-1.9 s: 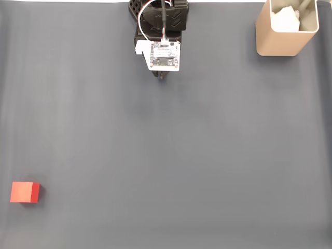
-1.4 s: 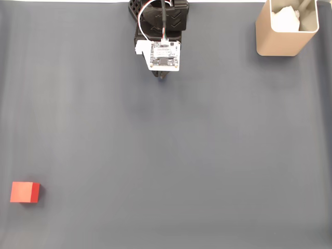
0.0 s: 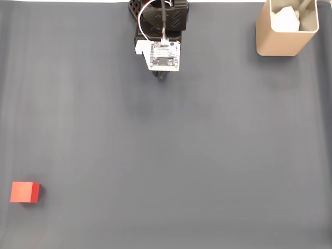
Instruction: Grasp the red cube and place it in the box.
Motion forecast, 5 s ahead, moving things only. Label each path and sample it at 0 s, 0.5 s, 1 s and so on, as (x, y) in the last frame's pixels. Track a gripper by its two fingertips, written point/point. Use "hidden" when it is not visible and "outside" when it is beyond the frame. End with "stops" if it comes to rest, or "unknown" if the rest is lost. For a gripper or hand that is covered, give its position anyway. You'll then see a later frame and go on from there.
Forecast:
black robot gripper: (157, 77)/(162, 78) (157, 77)/(162, 78) (157, 76)/(162, 78) (157, 76)/(162, 78) (157, 87)/(164, 89) (159, 97)/(166, 98) (148, 108)/(156, 110) (110, 125)/(117, 129) (62, 145)/(70, 151) (33, 159)/(45, 170) (10, 170)/(29, 186)

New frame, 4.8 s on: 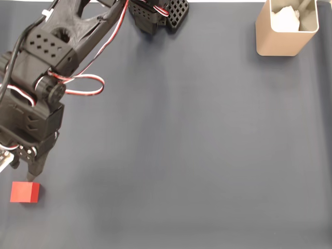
black robot gripper: (15, 168)/(30, 181) (4, 172)/(27, 193) (2, 169)/(30, 197) (2, 170)/(37, 201) (6, 173)/(46, 203) (17, 175)/(60, 202) (20, 179)/(62, 206) (15, 184)/(56, 212) (10, 187)/(50, 216) (10, 188)/(50, 218) (13, 188)/(53, 219)

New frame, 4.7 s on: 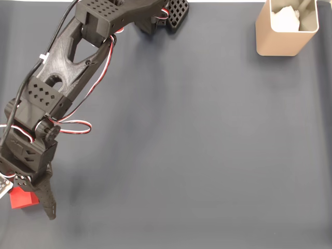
red cube: (24, 197) (24, 197) (24, 198) (24, 199) (25, 200) (25, 202) (26, 206) (26, 208) (22, 207) (18, 206) (16, 203)
black robot gripper: (13, 188)/(52, 219) (13, 188)/(53, 218) (14, 188)/(54, 218) (15, 189)/(56, 218) (17, 189)/(57, 218) (17, 192)/(57, 222) (17, 197)/(56, 227) (16, 200)/(52, 231) (11, 199)/(40, 227) (7, 198)/(31, 222) (7, 195)/(29, 217)

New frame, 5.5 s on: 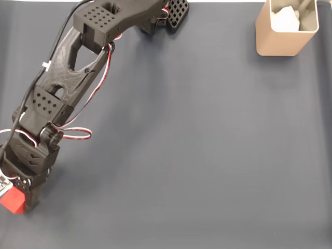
red cube: (14, 200) (20, 196) (42, 181) (97, 157) (166, 126) (229, 86) (263, 56) (285, 33) (295, 20) (300, 10) (301, 5)
black robot gripper: (7, 193)/(27, 211) (12, 189)/(35, 208) (33, 176)/(58, 192) (85, 156)/(113, 164) (152, 132)/(181, 128) (215, 97)/(242, 80) (251, 70)/(272, 45) (275, 47)/(291, 19) (289, 33)/(298, 7) (297, 21)/(301, 1) (299, 16)/(301, 0)

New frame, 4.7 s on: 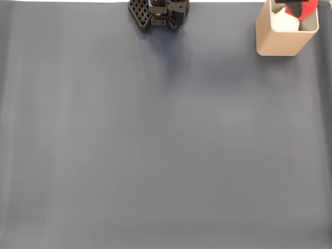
red cube: (301, 6) (301, 5) (300, 3) (300, 2) (303, 5) (296, 15) (283, 29) (283, 29) (283, 29) hidden (283, 29)
black robot gripper: (299, 17)/(301, 0) (299, 16)/(301, 0) (298, 15)/(300, 0) (298, 13)/(300, 0) (302, 17)/(303, 0) (302, 17)/(302, 0) (301, 20)/(299, 0) (301, 22)/(300, 0) (300, 29)/(303, 0) (275, 71)/(285, 53) (206, 108)/(213, 105)

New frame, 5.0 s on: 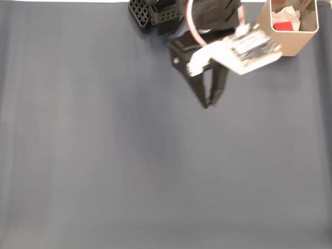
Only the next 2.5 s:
black robot gripper: (206, 108)/(213, 105) (163, 109)/(171, 110) (162, 99)/(169, 100) (161, 91)/(168, 92) (161, 85)/(167, 86) (160, 79)/(166, 80)

